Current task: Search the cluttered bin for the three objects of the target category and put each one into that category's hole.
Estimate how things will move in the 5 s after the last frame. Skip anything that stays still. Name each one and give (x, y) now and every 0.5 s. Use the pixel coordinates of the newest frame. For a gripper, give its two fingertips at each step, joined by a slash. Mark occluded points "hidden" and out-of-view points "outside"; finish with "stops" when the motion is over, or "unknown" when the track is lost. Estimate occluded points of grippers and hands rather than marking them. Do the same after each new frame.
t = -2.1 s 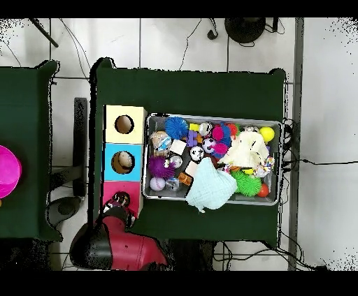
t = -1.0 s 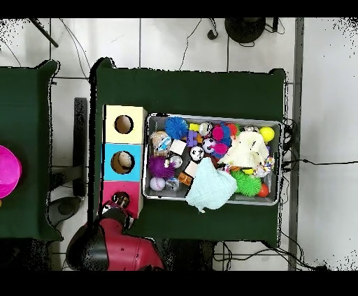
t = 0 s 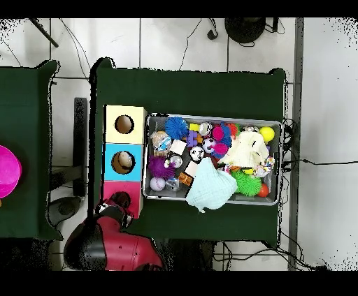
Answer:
gripper: (119, 196)/(129, 201) (120, 207)/(130, 213) (129, 215)/(139, 221) (152, 202)/(161, 208) (169, 193)/(179, 199) (174, 195)/(184, 201) (174, 193)/(185, 198) (174, 189)/(185, 194) (177, 187)/(187, 192) stops

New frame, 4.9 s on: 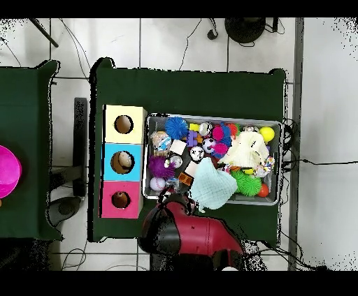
gripper: (178, 187)/(188, 192) (173, 188)/(184, 192) (170, 188)/(180, 192) (172, 188)/(183, 192) (176, 188)/(187, 192) (176, 188)/(187, 192) (176, 188)/(187, 192) (176, 188)/(187, 192) (181, 186)/(191, 191) (200, 178)/(210, 183) (214, 169)/(224, 174)

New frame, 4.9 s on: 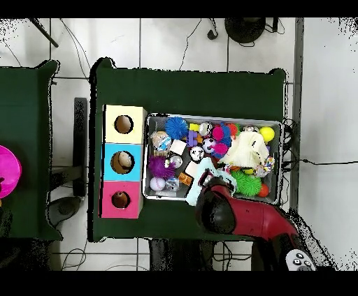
light blue cloth: (210, 185) (210, 185) (210, 185) (210, 186) (211, 187) (211, 188) (210, 188) (208, 188) (203, 186) (196, 183) (185, 180)
polka dot cloth: hidden hidden (226, 169) (225, 171) (225, 172) (225, 173) (225, 173) (224, 173) (220, 173) (215, 173) (209, 172)
gripper: (212, 171)/(222, 176) (216, 162)/(226, 166) (209, 165)/(219, 168) (204, 168)/(214, 170) (209, 169)/(218, 171) (216, 173)/(217, 173) (215, 174)/(215, 174) (211, 170)/(211, 171) (198, 168)/(198, 168) (192, 170)/(192, 170) (179, 169)/(179, 169)

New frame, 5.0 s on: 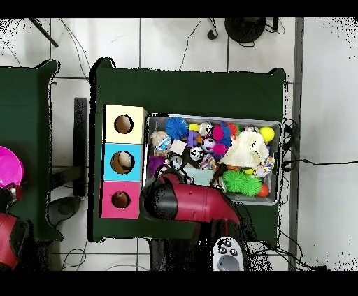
light blue cloth: (185, 180) (172, 178) (161, 175) (165, 175) (166, 177) stops
polka dot cloth: (209, 172) (204, 173) (199, 174) (206, 175) stops
gripper: (179, 169)/(179, 169) (162, 167)/(162, 167) (149, 163)/(149, 163) (150, 161)/(160, 167) (164, 160)/(174, 166) (193, 160)/(203, 166) (219, 162)/(229, 169) (221, 160)/(231, 165) (218, 159)/(228, 164) (227, 164)/(237, 168) (229, 171)/(239, 175)

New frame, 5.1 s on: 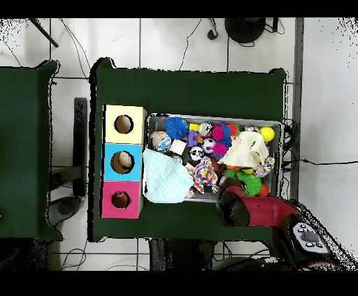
pale yellow cloth: (246, 151) (246, 150) (247, 150) (247, 150) (248, 149) (251, 147) (252, 146) (253, 145) (254, 145) (255, 144) (257, 143)
gripper: (225, 172)/(235, 175) (228, 165)/(237, 168) (231, 168)/(240, 171) (235, 168)/(245, 171) (237, 167)/(247, 170) (240, 166)/(250, 168) (242, 163)/(252, 166) (245, 165)/(256, 167) (250, 164)/(261, 168) (255, 164)/(266, 167) (259, 163)/(270, 166)

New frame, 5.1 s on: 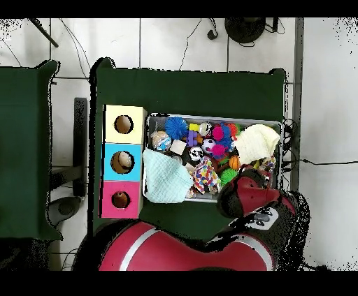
pale yellow cloth: (257, 143) (258, 142) (258, 141) (258, 141) (259, 140) (260, 138) stops
gripper: (260, 163)/(270, 166) (264, 162)/(274, 166) (264, 162)/(275, 166) (262, 160)/(272, 163) (267, 157)/(267, 157) (266, 155)/(266, 155) (262, 152)/(273, 155) (263, 151)/(274, 154) (263, 147)/(274, 150) (262, 140)/(273, 143) (257, 130)/(268, 131)

